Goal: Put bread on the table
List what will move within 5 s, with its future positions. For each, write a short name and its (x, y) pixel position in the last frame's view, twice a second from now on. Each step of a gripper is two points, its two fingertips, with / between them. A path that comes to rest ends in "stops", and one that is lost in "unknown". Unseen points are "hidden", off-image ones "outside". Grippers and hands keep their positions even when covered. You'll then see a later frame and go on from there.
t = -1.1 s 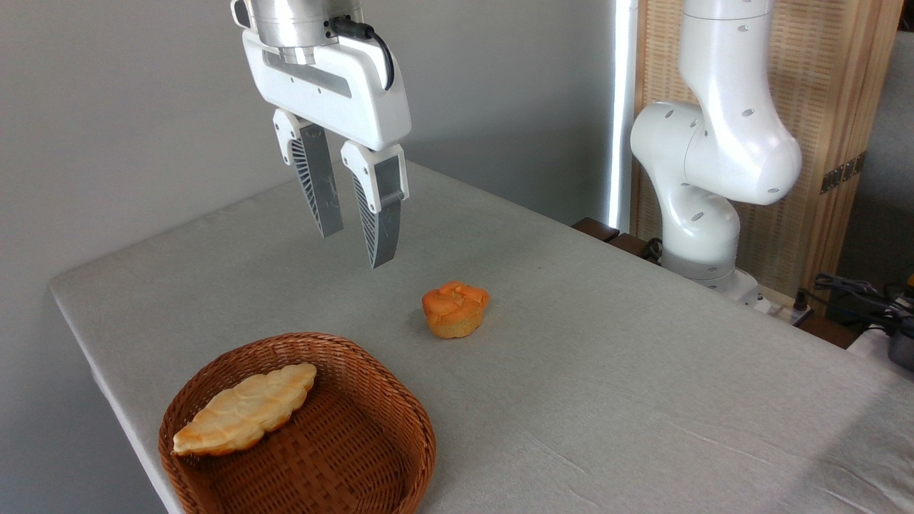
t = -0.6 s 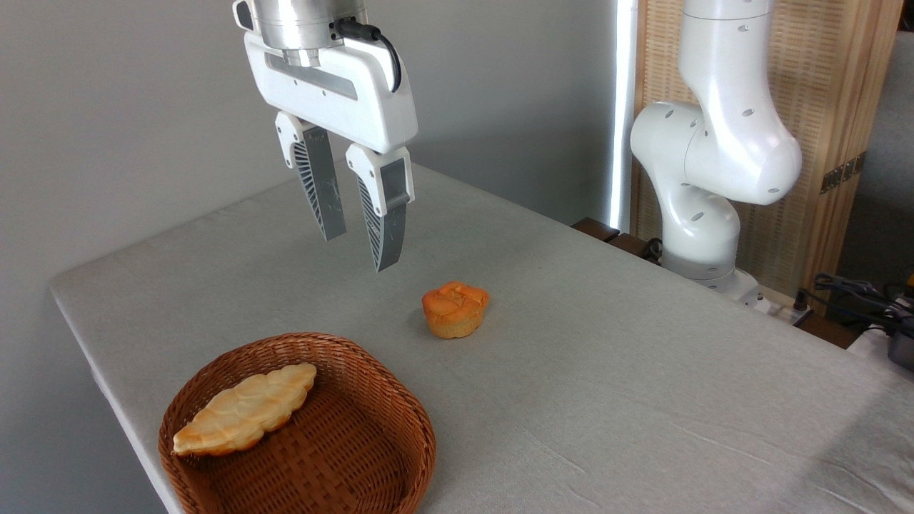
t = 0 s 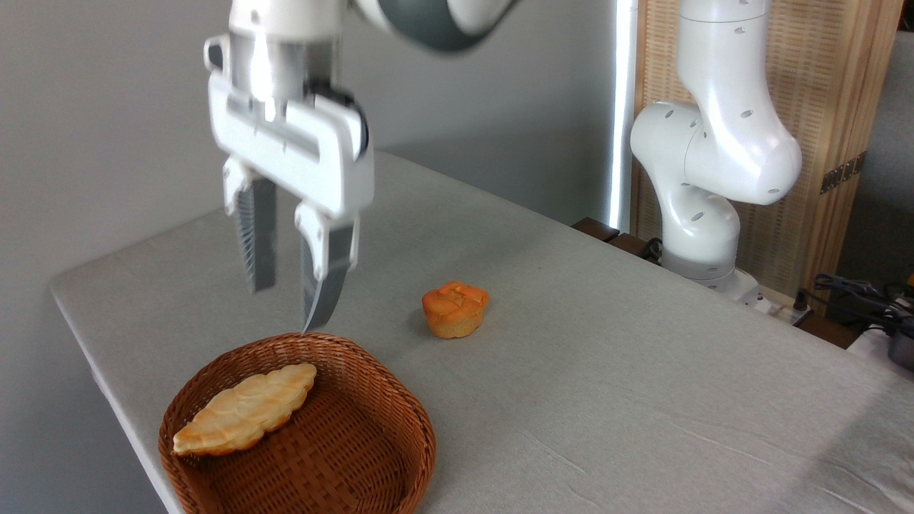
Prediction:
braided bread loaf: (246, 410) (246, 410) (246, 410) (243, 413) (244, 411) (233, 392) (337, 300) (435, 255) (460, 283) (465, 334) (467, 354)
robot gripper: (260, 290)/(311, 330) (227, 357)/(281, 397) (224, 380)/(276, 420) (228, 391)/(274, 433) (237, 396)/(265, 423) (232, 375)/(254, 395) (336, 284)/(355, 301) (430, 242)/(449, 260) (439, 235)/(466, 256) (418, 224)/(458, 252) (357, 203)/(406, 234)

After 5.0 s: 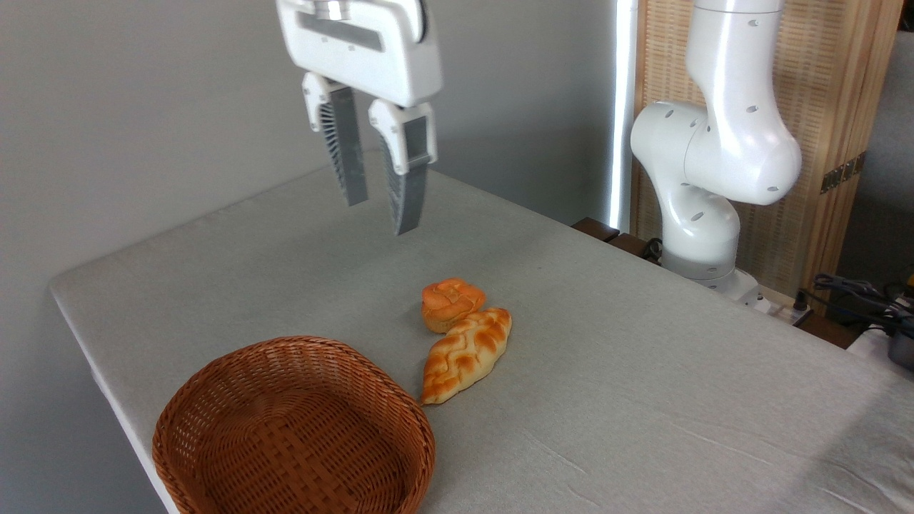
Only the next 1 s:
robot gripper: (357, 203)/(406, 234) (356, 234)/(404, 264) (337, 233)/(387, 266)

